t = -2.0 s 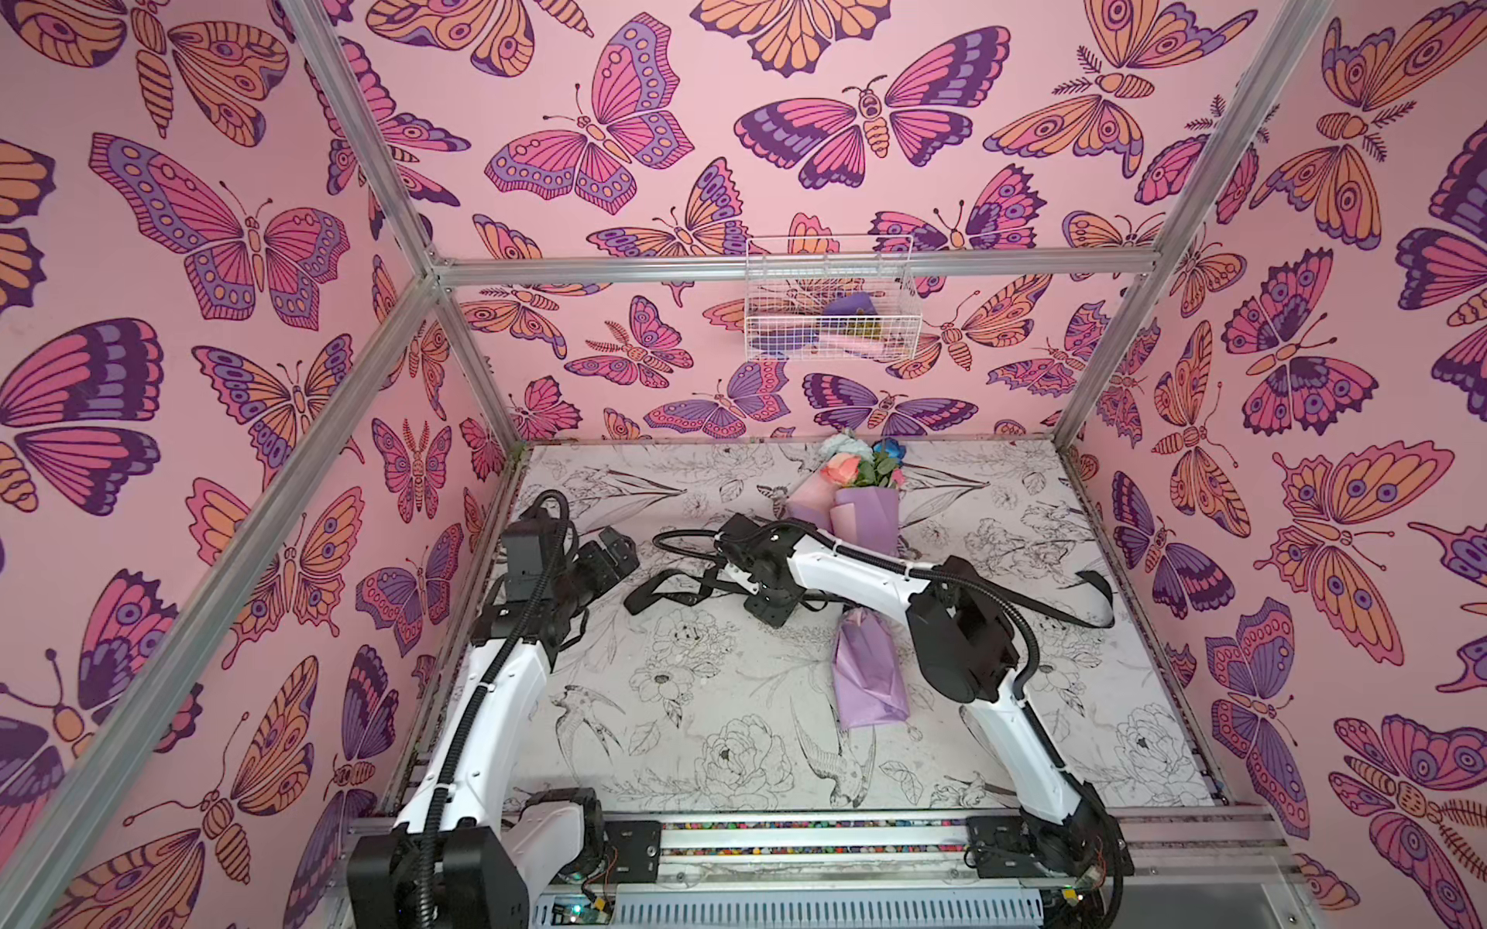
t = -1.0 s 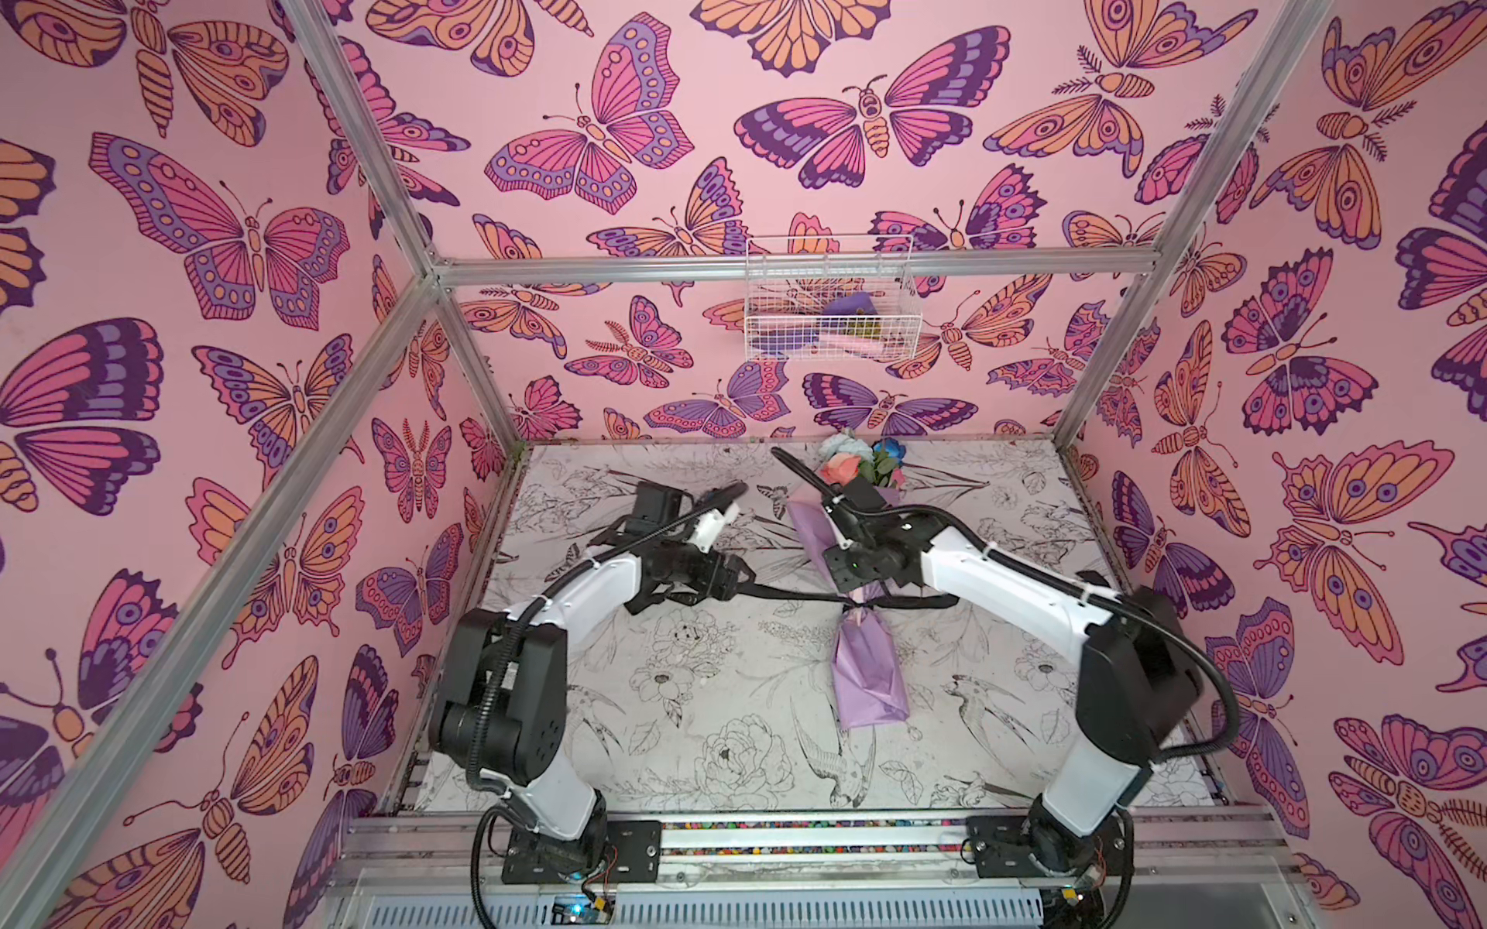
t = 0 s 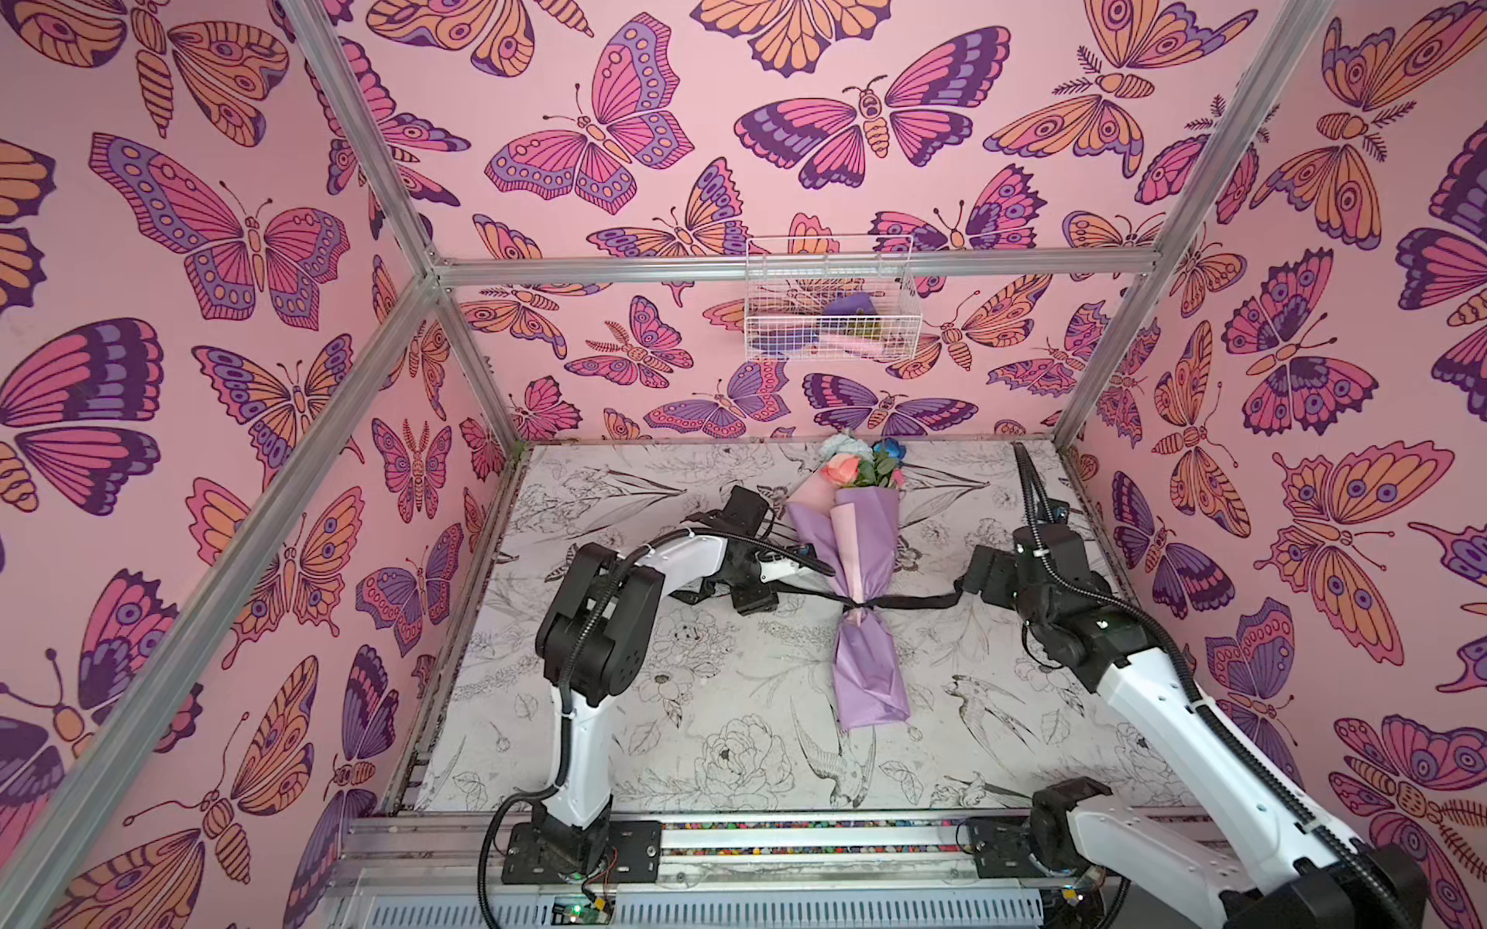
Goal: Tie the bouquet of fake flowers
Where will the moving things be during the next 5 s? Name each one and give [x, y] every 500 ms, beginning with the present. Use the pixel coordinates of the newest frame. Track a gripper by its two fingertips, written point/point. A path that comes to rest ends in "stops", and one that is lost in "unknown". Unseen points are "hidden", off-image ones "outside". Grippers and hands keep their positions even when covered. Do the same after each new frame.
black ribbon: [864, 599] [864, 599] [864, 599] [866, 599] [874, 599] [886, 597] [892, 597] [888, 595] [882, 592] [867, 586] [839, 575]
robot's left gripper: [767, 580]/[773, 610] [768, 565]/[774, 599] [774, 564]/[777, 595] [777, 583]/[777, 585] [791, 558]/[792, 559] [829, 572]/[829, 573] [833, 560]/[834, 561] [840, 565]/[841, 566] [861, 577]/[862, 578] [866, 583]/[867, 584] [875, 597]/[875, 598]
robot's right gripper: [975, 557]/[1040, 574] [997, 557]/[1060, 584] [996, 580]/[1053, 613] [1007, 573]/[1064, 609] [1061, 607]/[1115, 653] [1089, 604]/[1138, 644] [1088, 604]/[1129, 633] [1096, 613]/[1101, 616] [1050, 524]/[1051, 525] [928, 451]/[929, 451] [817, 413]/[818, 414]

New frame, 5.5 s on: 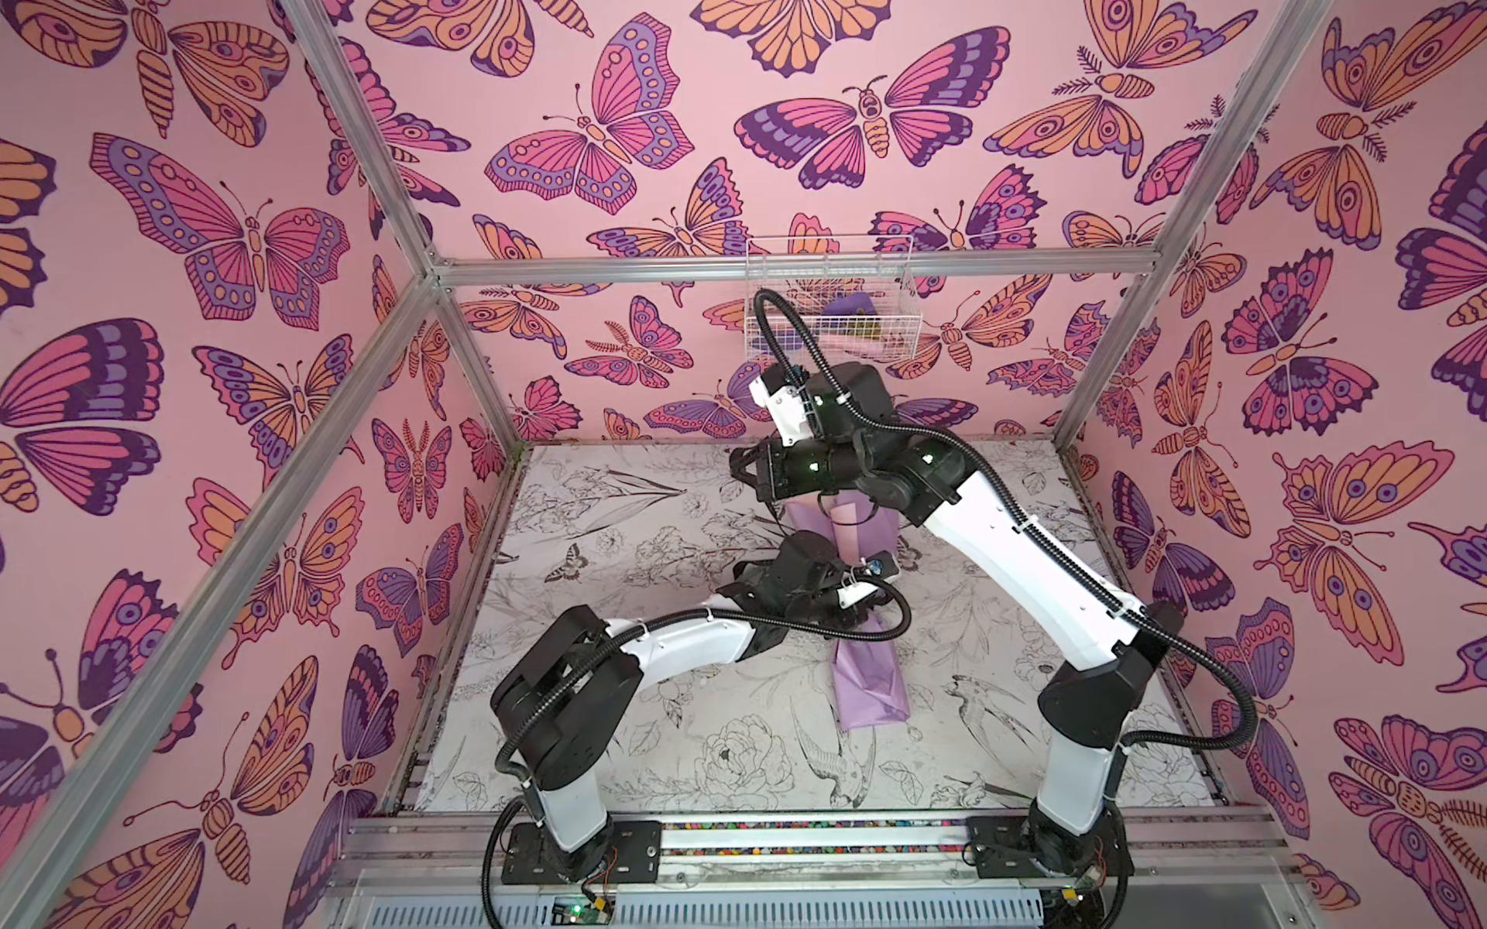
black ribbon: [811, 564] [789, 580] [772, 594] [767, 599] [772, 599] [789, 596] [802, 595] stops
robot's left gripper: [873, 592]/[874, 593] [877, 602]/[877, 603] [876, 601]/[876, 602] [873, 598]/[874, 599] [855, 576]/[856, 577] [847, 561]/[848, 562] stops
robot's right gripper: [729, 472]/[731, 471] [689, 545]/[699, 541] [694, 561]/[724, 545] [824, 478]/[868, 467] [961, 520]/[1014, 521] [907, 598]/[950, 588] [785, 686]/[813, 657] [738, 706]/[763, 671] [713, 662]/[741, 630] [701, 653]/[727, 622] [701, 645]/[723, 621]

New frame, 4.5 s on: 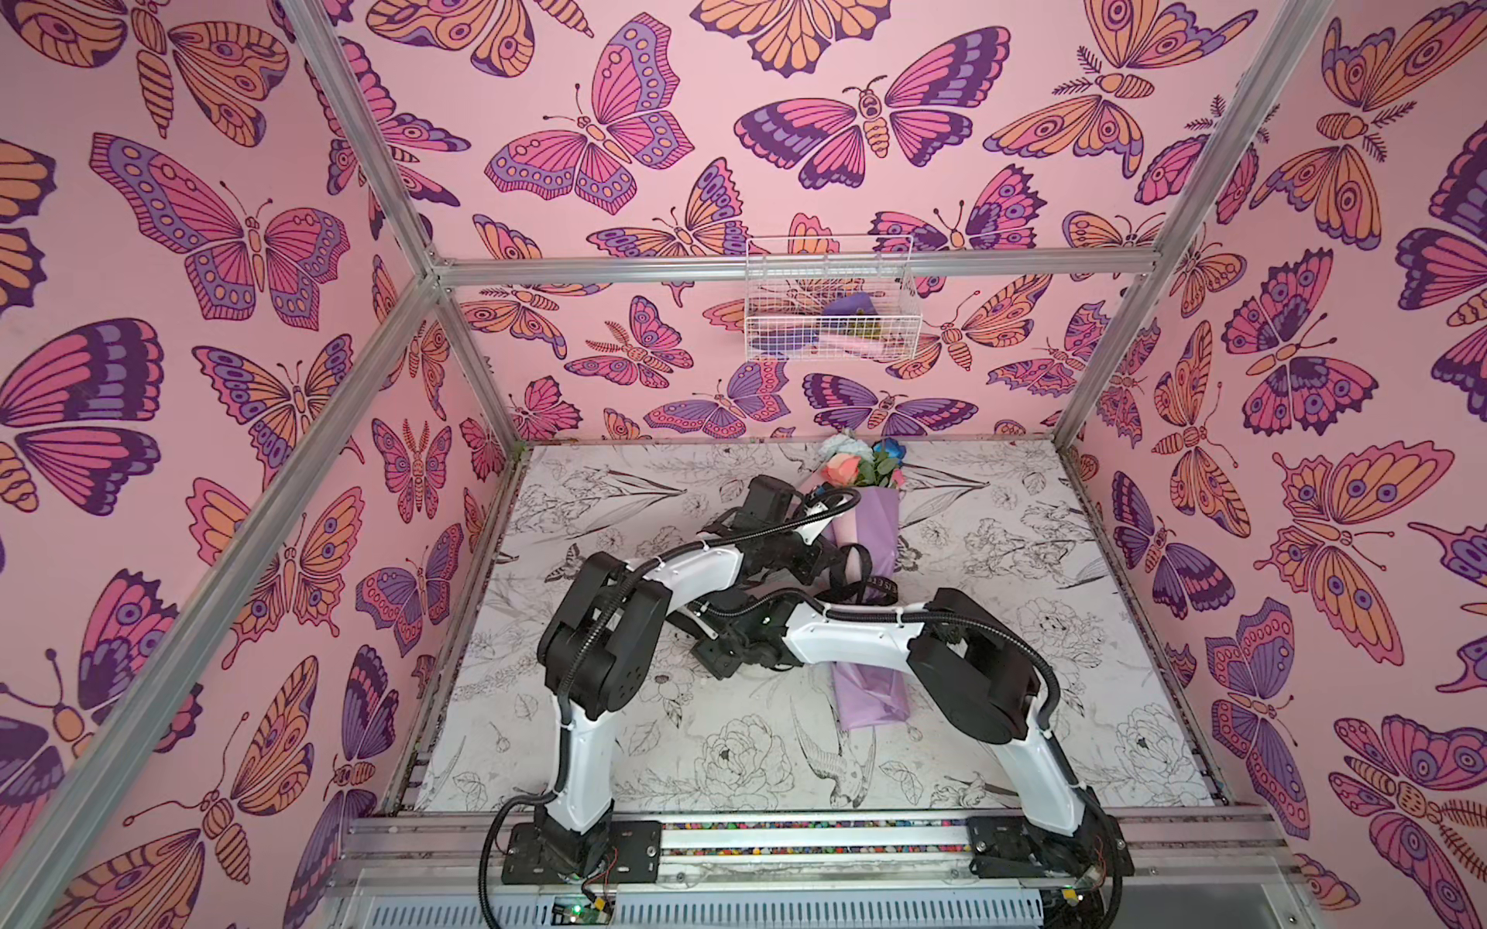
black ribbon: [802, 595] [802, 595] [804, 597] [813, 599] [824, 601] [838, 604] [854, 610] [852, 614] [849, 617] [853, 620] [860, 622]
robot's left gripper: [842, 557]/[843, 558] [845, 554]/[846, 555] [852, 558]/[853, 559] [834, 550]/[835, 551] [828, 544]/[829, 545] [819, 561]/[820, 562] [812, 585]/[813, 586] [794, 637]/[796, 638] [792, 657]/[793, 657] [787, 643]/[806, 652] [811, 579]/[833, 599]
robot's right gripper: [701, 653]/[728, 622] [701, 645]/[723, 621] [718, 653]/[723, 647] [764, 646]/[765, 645] [798, 618]/[799, 617] [895, 577]/[896, 577] [957, 587]/[958, 587] [989, 618]/[991, 619] [1002, 627]/[1003, 627] [988, 619]/[989, 620] [982, 618]/[984, 619]

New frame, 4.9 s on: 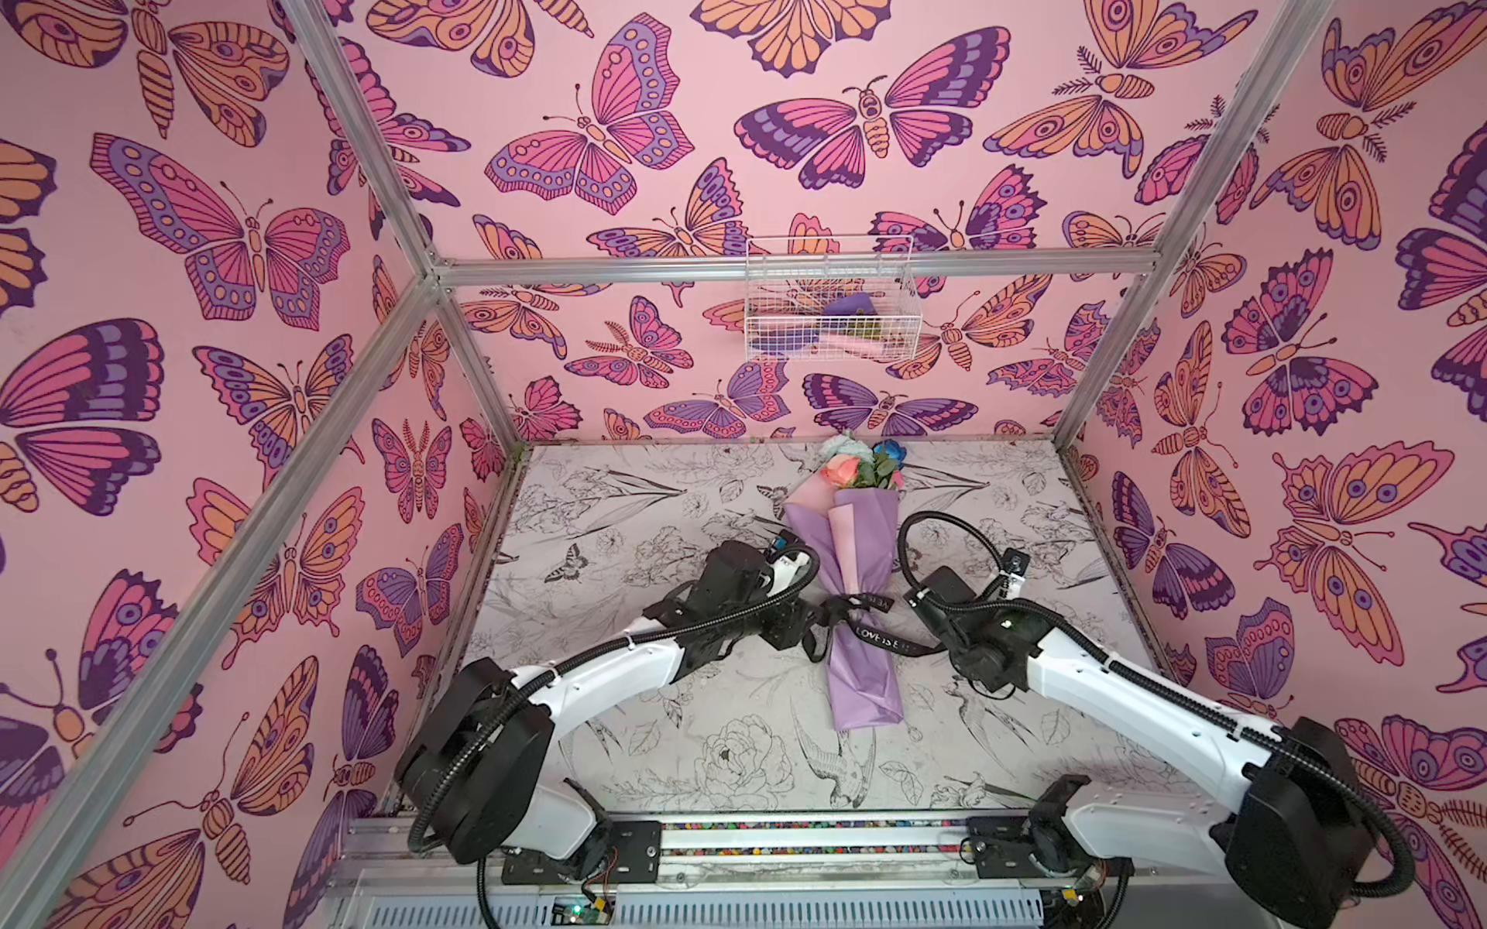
robot's left gripper: [797, 595]/[821, 612] [849, 572]/[856, 589] [857, 583]/[860, 601] [855, 591]/[857, 604] [852, 591]/[853, 592] stops
robot's right gripper: [983, 618]/[985, 618] [978, 620]/[980, 621] [976, 618]/[977, 619] [977, 617]/[978, 618] [989, 606]/[991, 607] [961, 624]/[972, 629] [895, 619]/[916, 624] [860, 627]/[884, 629] [851, 631]/[873, 634] [866, 609]/[882, 610] [881, 644]/[901, 646]

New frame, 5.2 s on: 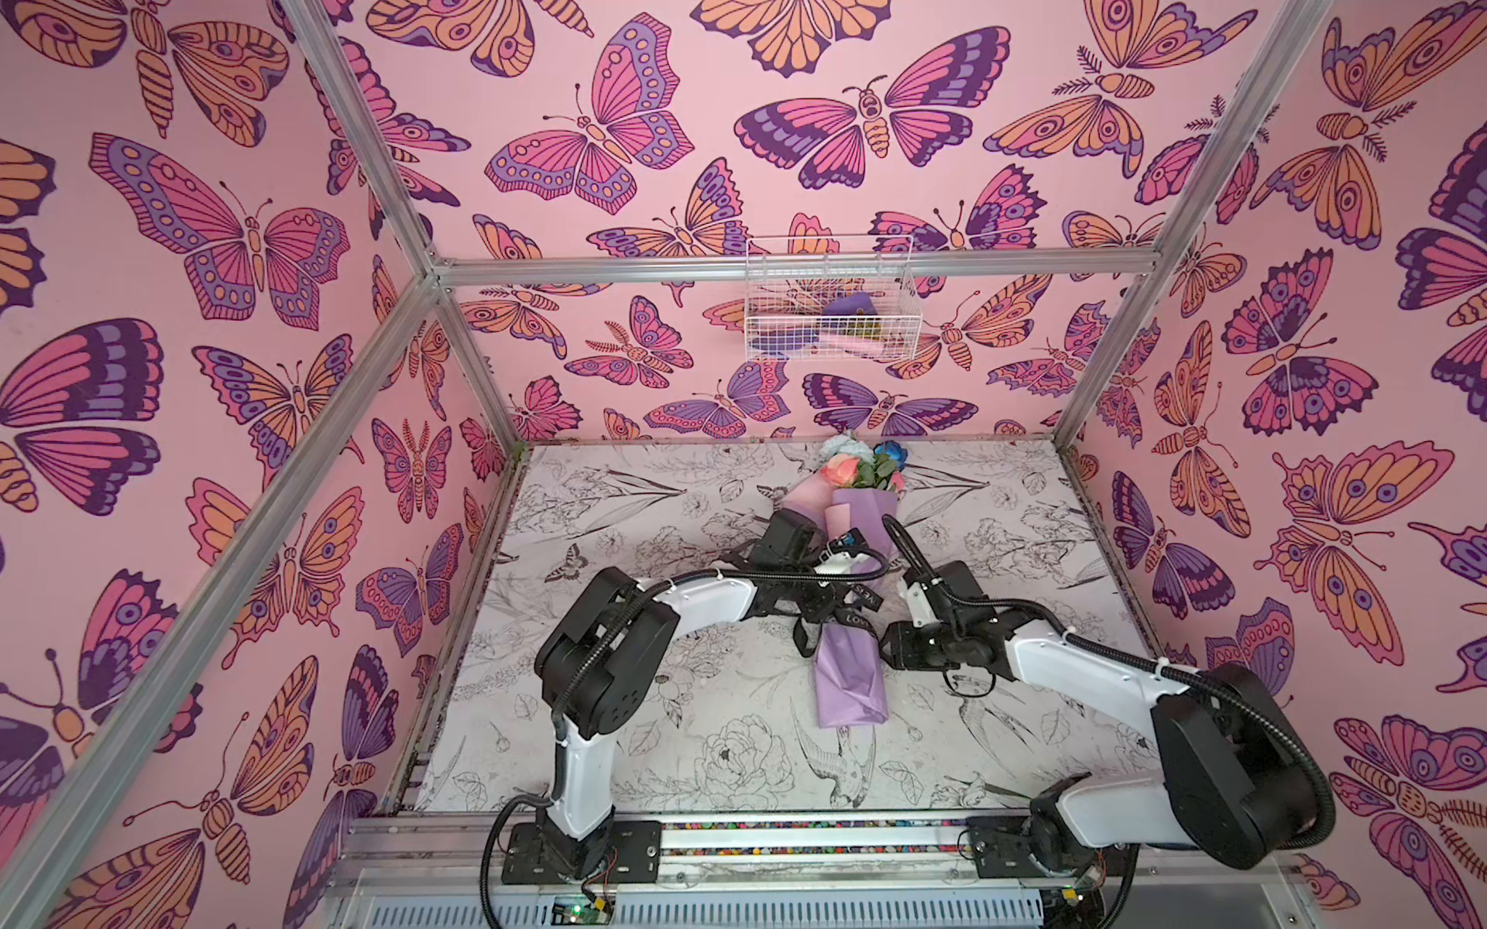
robot's right gripper: [876, 651]/[899, 652] [862, 648]/[886, 646] [859, 632]/[876, 631] [860, 616]/[861, 616] [853, 609]/[854, 610] [843, 599]/[844, 599] [839, 585]/[841, 586] [838, 583]/[839, 583] [842, 589]/[849, 593] [860, 589]/[867, 592] [837, 587]/[842, 590]

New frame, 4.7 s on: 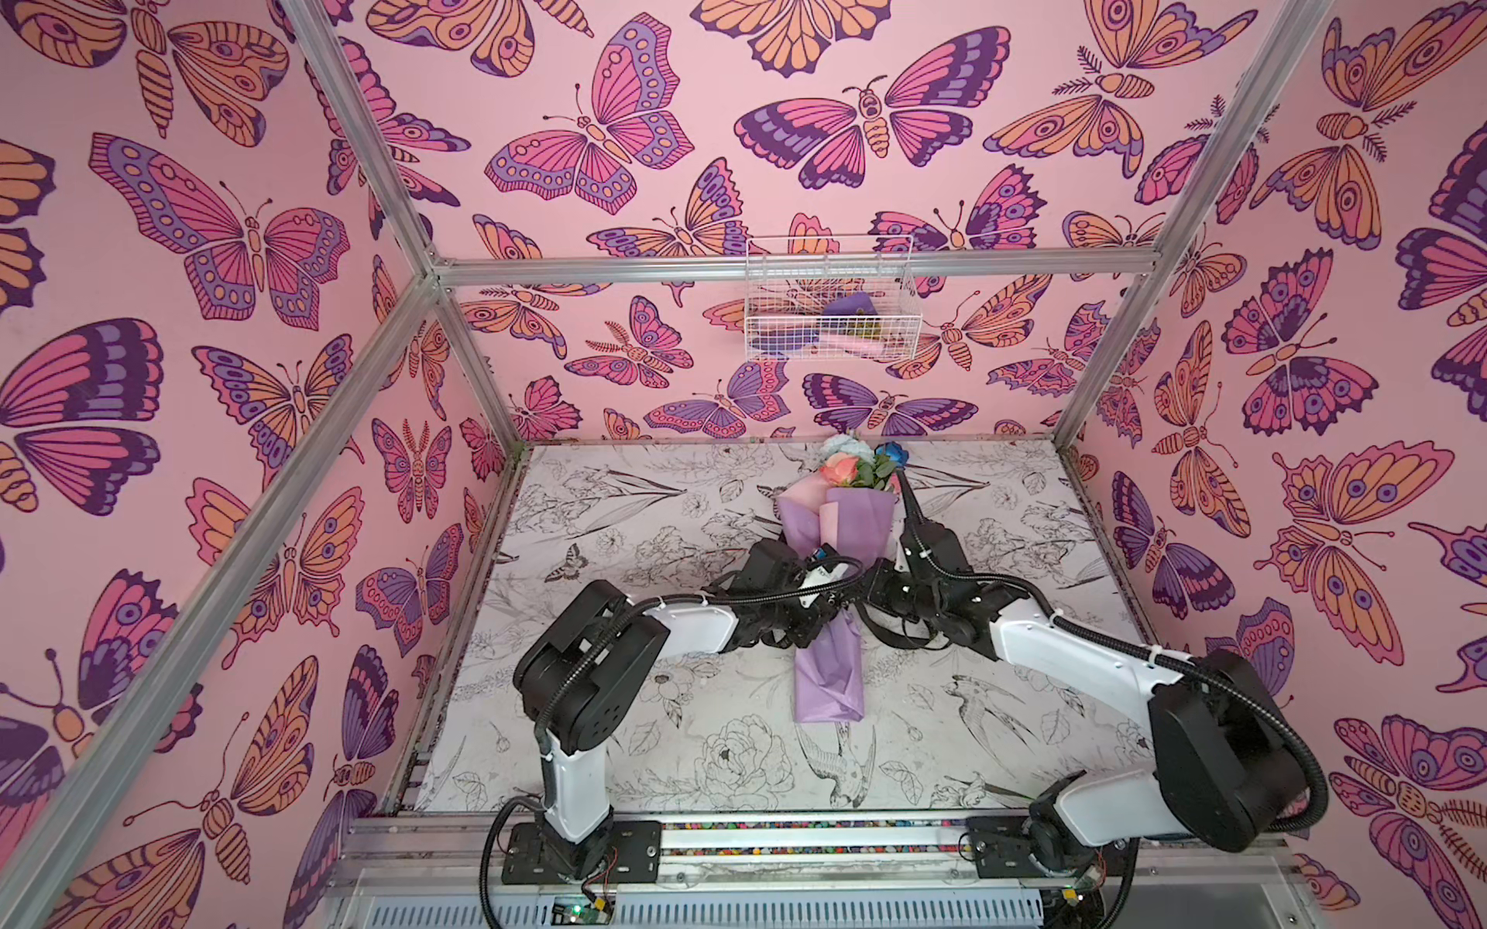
robot's left gripper: [834, 613]/[835, 614] [834, 613]/[835, 614] [834, 613]/[835, 614] [834, 614]/[835, 614] [834, 614]/[835, 615] [830, 607]/[839, 616] [803, 595]/[820, 609] [771, 607]/[785, 619] [788, 592]/[801, 606] [795, 596]/[807, 610] [800, 595]/[812, 608]
robot's right gripper: [853, 581]/[859, 584] [836, 590]/[841, 593] [832, 589]/[839, 593] [825, 585]/[832, 589] [823, 591]/[830, 595] [827, 585]/[828, 585] [826, 576]/[827, 576] stops

